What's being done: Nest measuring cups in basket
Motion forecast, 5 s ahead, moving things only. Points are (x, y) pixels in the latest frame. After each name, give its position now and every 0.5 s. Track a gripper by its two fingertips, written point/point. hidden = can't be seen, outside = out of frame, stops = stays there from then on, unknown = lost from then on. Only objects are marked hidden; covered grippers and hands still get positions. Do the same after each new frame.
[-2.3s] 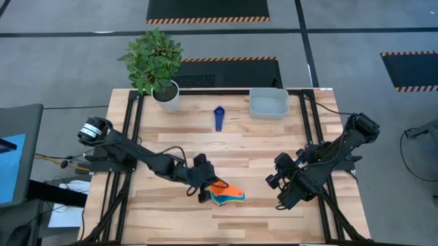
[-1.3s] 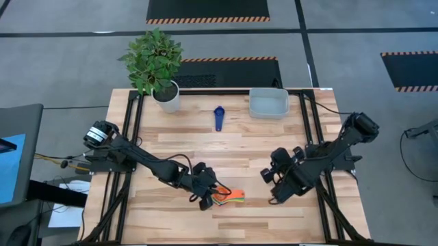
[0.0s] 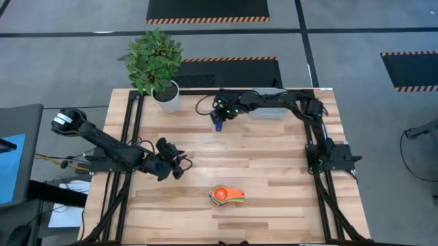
dark blue measuring cup: (219, 117) (219, 117) (217, 117) (217, 117) (217, 117) (217, 117) (217, 117) (217, 117) (217, 118) (224, 125) (235, 135)
robot's left gripper: (185, 152)/(186, 155) (185, 150)/(186, 153) (185, 149)/(186, 152) (184, 146)/(186, 148) (183, 145)/(185, 148) (201, 125)/(202, 128) (213, 112)/(215, 114) (214, 107)/(215, 109) (212, 111)/(214, 113) (225, 116)/(225, 116) (236, 124)/(236, 124)
robot's right gripper: (218, 118)/(224, 117) (223, 115)/(227, 113) (224, 111)/(226, 109) (209, 115)/(209, 114) (224, 126)/(224, 126) (234, 129)/(235, 128) (247, 125)/(249, 123) (247, 133)/(249, 131) (247, 134)/(249, 132) (247, 135)/(250, 134) (244, 147)/(246, 144)

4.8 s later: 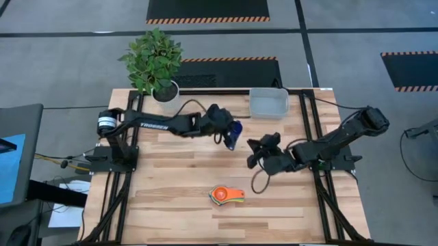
dark blue measuring cup: (234, 134) (235, 137) (233, 141) (229, 168) (227, 190) (227, 193) (227, 194) (227, 194) (228, 194) (231, 191) (233, 189)
robot's left gripper: (235, 122)/(235, 123) (234, 125)/(234, 126) (229, 131)/(229, 132) (214, 152)/(215, 156) (203, 159)/(205, 164) (201, 160)/(202, 165) stops
robot's right gripper: (247, 141)/(249, 140) (237, 151)/(240, 145) (232, 153)/(232, 152) (238, 175)/(238, 175) (236, 202)/(236, 202) (237, 204)/(237, 203) (240, 199)/(240, 195) (240, 188)/(240, 180) (235, 201)/(233, 186) (235, 204)/(236, 187) (233, 189)/(235, 173)

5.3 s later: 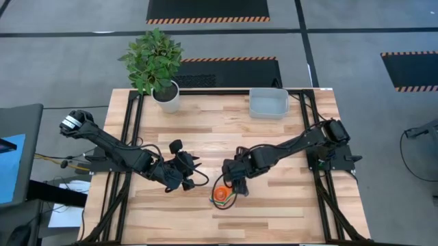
dark blue measuring cup: (235, 187) (242, 178) (242, 178) (242, 179) (242, 179) (242, 180) (242, 180) (243, 180) (245, 180) (242, 182) (229, 185)
orange measuring cup: (225, 191) (224, 191) (224, 192) (221, 194) (217, 196) stops
light blue measuring cup: (225, 193) (225, 193) (225, 193) (221, 195) (217, 197) stops
green measuring cup: (225, 195) (225, 195) (224, 195) (220, 196) (216, 197) stops
red measuring cup: (224, 196) (224, 196) (224, 196) (220, 197) (216, 199) stops
robot's left gripper: (199, 158)/(201, 163) (195, 155)/(196, 159) (195, 172)/(196, 176) (197, 180)/(197, 185) (197, 180)/(197, 184) (197, 177)/(197, 182) (197, 172)/(197, 176) (196, 168)/(197, 172) stops
robot's right gripper: (232, 180)/(234, 168) (245, 163)/(250, 154) (245, 178)/(249, 169) (236, 200)/(238, 191) (238, 181)/(241, 173) (234, 175)/(237, 167) (236, 175)/(239, 167) (235, 175)/(238, 169) (236, 176)/(238, 171) (239, 174)/(239, 173) (217, 179)/(217, 179)

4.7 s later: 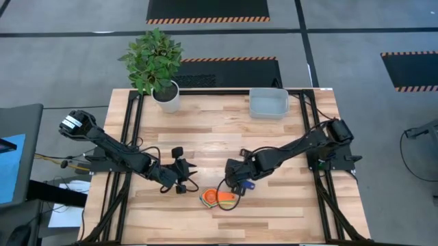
dark blue measuring cup: (240, 182) (222, 187) (217, 192) (216, 195) (217, 196) (217, 196) (218, 196) (217, 195) (215, 191) (216, 191) (217, 193)
robot's right gripper: (233, 174)/(234, 174) (213, 181)/(213, 181) (210, 187)/(210, 187) (210, 192)/(210, 190) (211, 196)/(210, 188) (224, 198)/(224, 183) (226, 199)/(230, 182) (226, 203)/(229, 184) (226, 206)/(226, 187) (211, 186)/(209, 168) (213, 185)/(213, 178)

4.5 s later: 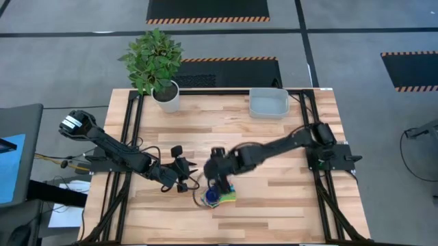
dark blue measuring cup: (216, 191) (217, 193) (218, 196) (219, 199) (219, 201) (219, 201) (219, 201) (219, 201) (219, 201) (219, 201) (220, 196)
robot's right gripper: (211, 186)/(209, 168) (213, 185)/(213, 178) (218, 192)/(218, 187) (225, 196)/(225, 192) (224, 190)/(228, 180) (222, 217)/(226, 198) (220, 215)/(226, 196) (221, 213)/(227, 195) (223, 211)/(229, 195) (225, 207)/(229, 196) (226, 205)/(228, 198)

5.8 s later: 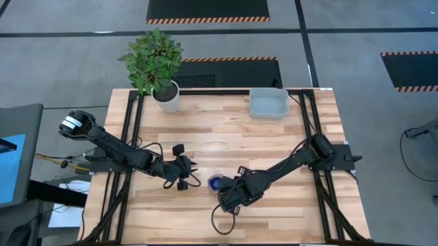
dark blue measuring cup: (222, 187) (227, 183) (231, 180) (235, 176) (239, 170) (244, 159) (240, 146) (225, 131) (209, 116) (206, 113) (206, 113)
orange measuring cup: (222, 187) (227, 183) (231, 180) (235, 176) (239, 171) (245, 160) (245, 151) (238, 147) (231, 143) stops
light blue measuring cup: (222, 187) (227, 183) (231, 180) (235, 176) (239, 171) (245, 160) (246, 151) (241, 144) (237, 137) stops
green measuring cup: (222, 187) (227, 183) (231, 180) (235, 176) (239, 171) (245, 161) (247, 156) (244, 159) (240, 162) stops
yellow measuring cup: (222, 187) (227, 183) (231, 180) (235, 176) (239, 171) (245, 161) (247, 156) (245, 158) (242, 161) stops
red measuring cup: (222, 188) (227, 184) (231, 180) (235, 177) (239, 172) (244, 162) (247, 157) (246, 159) stops
robot's right gripper: (231, 194)/(234, 186) (232, 187)/(235, 180) (240, 187)/(243, 180) (239, 183)/(243, 177) (242, 179)/(247, 174) (242, 170)/(248, 165) (249, 149)/(255, 145) (252, 156)/(254, 155) (250, 167)/(252, 166) (248, 167)/(250, 166) (246, 160)/(246, 159)

